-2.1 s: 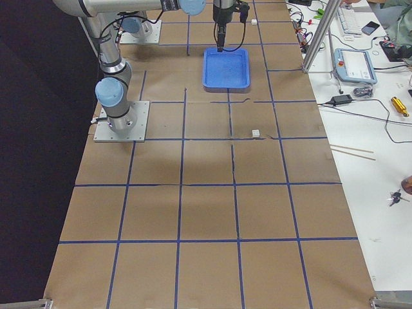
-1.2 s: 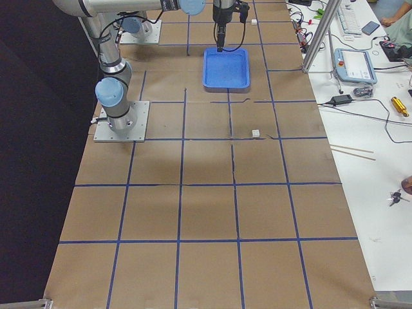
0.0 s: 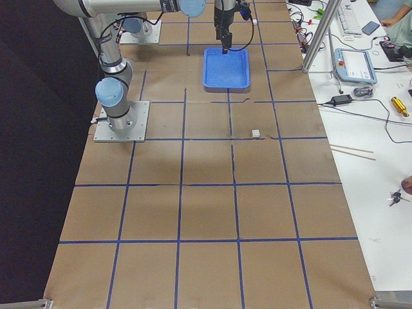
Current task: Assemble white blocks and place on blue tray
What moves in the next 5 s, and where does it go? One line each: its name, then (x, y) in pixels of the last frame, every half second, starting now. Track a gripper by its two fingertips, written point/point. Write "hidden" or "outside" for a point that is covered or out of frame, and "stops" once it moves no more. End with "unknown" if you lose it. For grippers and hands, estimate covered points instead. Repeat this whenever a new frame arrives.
robot's left gripper: outside outside (254, 4)/(241, 7) (256, 14)/(243, 15) (258, 17)/(245, 18) (259, 20)/(247, 21) (257, 22)/(248, 23) (256, 23)/(249, 23) (256, 21)/(251, 22) (257, 18)/(252, 18) (256, 27)/(251, 27)
robot's right gripper: (219, 41)/(225, 54) (218, 50)/(232, 61) (220, 68)/(240, 74) (232, 93)/(253, 93) (240, 111)/(261, 108) (247, 117)/(266, 114) (248, 124)/(266, 123) (246, 133)/(263, 132) (243, 134)/(260, 133) (243, 134)/(259, 133) (247, 134)/(256, 134)

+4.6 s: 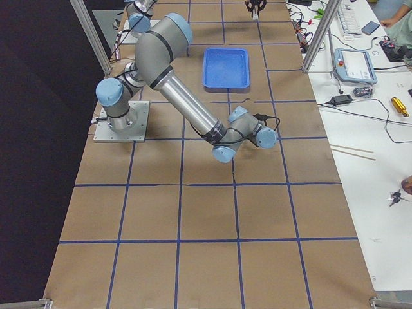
small white block: (256, 17) (250, 27) (239, 40) (229, 52) (227, 61) (225, 67) hidden hidden hidden hidden hidden
robot's left gripper: (257, 19)/(252, 19) (255, 29)/(250, 29) (240, 40)/(234, 40) (230, 53)/(224, 53) (228, 62)/(222, 62) (228, 67)/(222, 67) (234, 56)/(220, 58) (231, 27)/(217, 30) (228, 4)/(218, 11) outside/(221, 2) outside
robot's right gripper: (244, 134)/(259, 133) (248, 134)/(255, 134) (250, 133)/(257, 133) (256, 127)/(263, 127) (252, 112)/(259, 112) (238, 99)/(245, 98) (233, 91)/(240, 90) (232, 83)/(238, 82) (229, 74)/(235, 73) (226, 68)/(232, 68) (225, 71)/(231, 71)

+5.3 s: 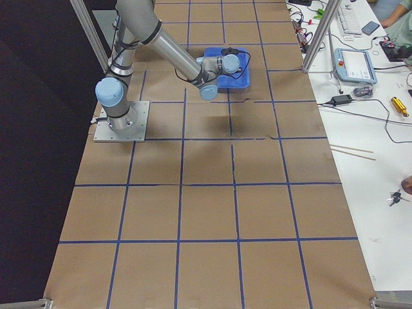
robot's right gripper: (225, 71)/(231, 71) (224, 71)/(230, 71) (223, 71)/(229, 71) (223, 71)/(228, 71) (222, 71)/(228, 71) (222, 71)/(228, 71) (222, 72)/(228, 72) (222, 71)/(228, 71) (219, 71)/(231, 71) (219, 71)/(233, 71) (224, 67)/(239, 69)

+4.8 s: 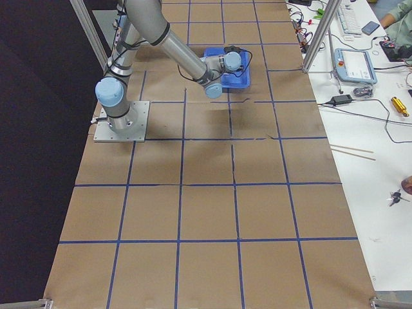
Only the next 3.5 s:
robot's right gripper: (222, 68)/(237, 69) (225, 66)/(240, 69) (226, 65)/(240, 70) (228, 64)/(241, 73) (232, 61)/(240, 73) (231, 53)/(235, 65) (229, 49)/(232, 61) (229, 47)/(231, 59)

